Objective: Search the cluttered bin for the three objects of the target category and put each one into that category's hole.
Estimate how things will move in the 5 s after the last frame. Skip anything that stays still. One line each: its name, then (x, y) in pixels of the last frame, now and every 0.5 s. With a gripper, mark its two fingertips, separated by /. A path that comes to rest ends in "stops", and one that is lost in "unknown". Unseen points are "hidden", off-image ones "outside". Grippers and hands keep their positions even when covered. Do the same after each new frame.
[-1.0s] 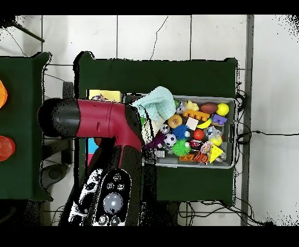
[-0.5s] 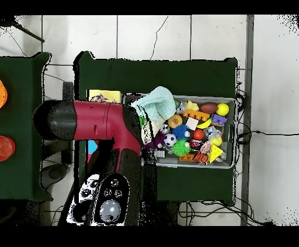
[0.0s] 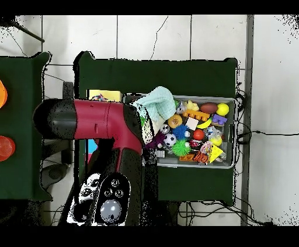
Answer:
gripper: (102, 111)/(102, 111) (103, 108)/(103, 108) (104, 108)/(104, 108) (105, 109)/(105, 109) (105, 107)/(105, 107) (105, 102)/(105, 102) (97, 104)/(97, 104) (94, 105)/(94, 105) (96, 101)/(96, 101) (101, 99)/(101, 99) (102, 103)/(102, 103)

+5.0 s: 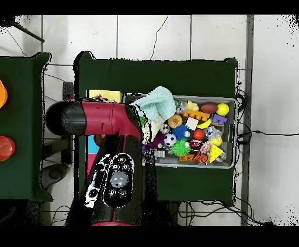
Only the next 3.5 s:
gripper: (102, 105)/(102, 105) (103, 110)/(103, 110) (103, 108)/(103, 108) (103, 103)/(103, 103) (102, 99)/(102, 99) (105, 104)/(105, 104) (109, 107)/(109, 107) (108, 108)/(108, 108)

